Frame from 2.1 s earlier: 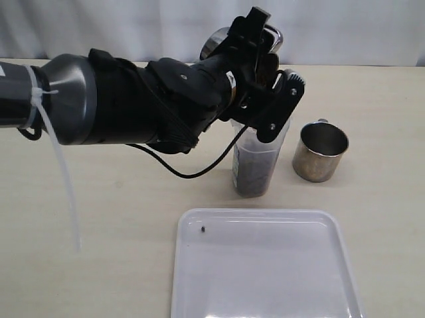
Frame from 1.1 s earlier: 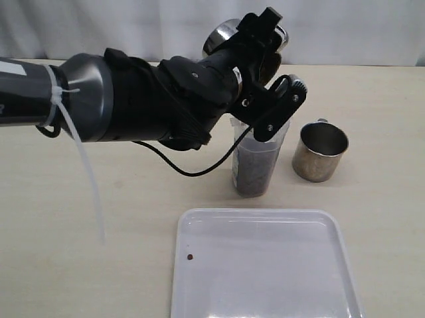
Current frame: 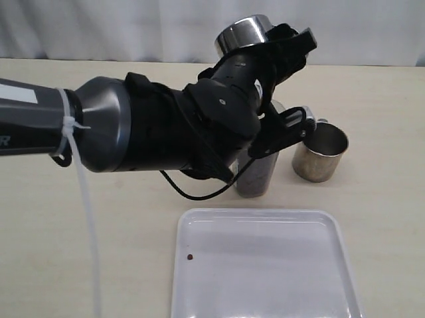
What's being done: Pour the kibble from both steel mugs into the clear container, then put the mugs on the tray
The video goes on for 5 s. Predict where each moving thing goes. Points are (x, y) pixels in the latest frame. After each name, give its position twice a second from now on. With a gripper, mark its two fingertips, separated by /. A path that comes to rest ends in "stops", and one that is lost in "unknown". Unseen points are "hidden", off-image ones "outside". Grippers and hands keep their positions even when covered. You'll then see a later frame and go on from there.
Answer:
steel mug: (252, 48) (266, 54) (259, 61) (251, 47) (230, 62) (199, 135) (200, 190) (217, 214) (227, 222) (225, 225) (219, 234)
robot's left gripper: (281, 45)/(242, 69) (296, 53)/(254, 72) (291, 62)/(248, 76) (276, 42)/(240, 75) (247, 67)/(222, 113) (212, 134)/(189, 179) (221, 191)/(211, 225) (239, 212)/(231, 247) (243, 218)/(235, 254) (238, 219)/(232, 257) (232, 223)/(225, 261)

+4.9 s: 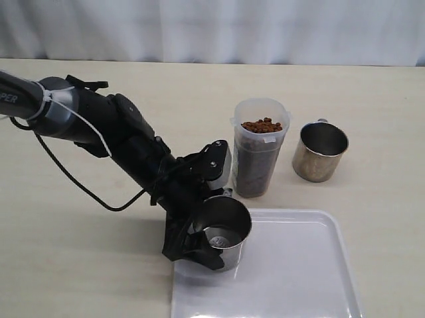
steel mug: (220, 233) (211, 239) stops
robot's left gripper: (232, 221)/(226, 258) (224, 220)/(215, 259) (211, 187)/(203, 226) (156, 76)/(156, 76) outside outside outside outside outside outside outside

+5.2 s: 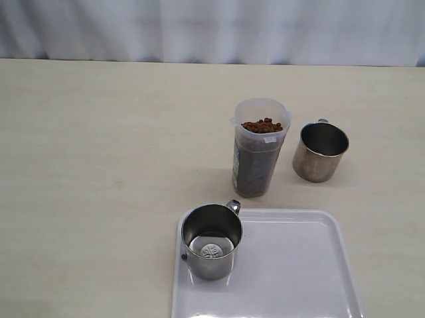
steel mug: (320, 151) (320, 151) (320, 151) (320, 151) (320, 151) (320, 151) (320, 150) (321, 146) (324, 154) (313, 187) (302, 220)
robot's right gripper: outside outside outside outside outside (336, 158)/(372, 147) (314, 156)/(349, 148) (299, 155)/(327, 147) (305, 167)/(334, 157) (276, 251)/(291, 215) (279, 258)/(294, 226)

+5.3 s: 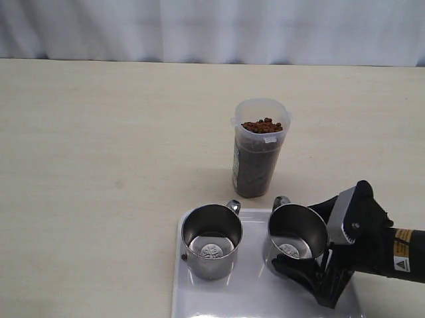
robot's right gripper: (276, 257)/(293, 219) (279, 208)/(305, 177) (411, 166)/(414, 165) outside outside outside outside stops

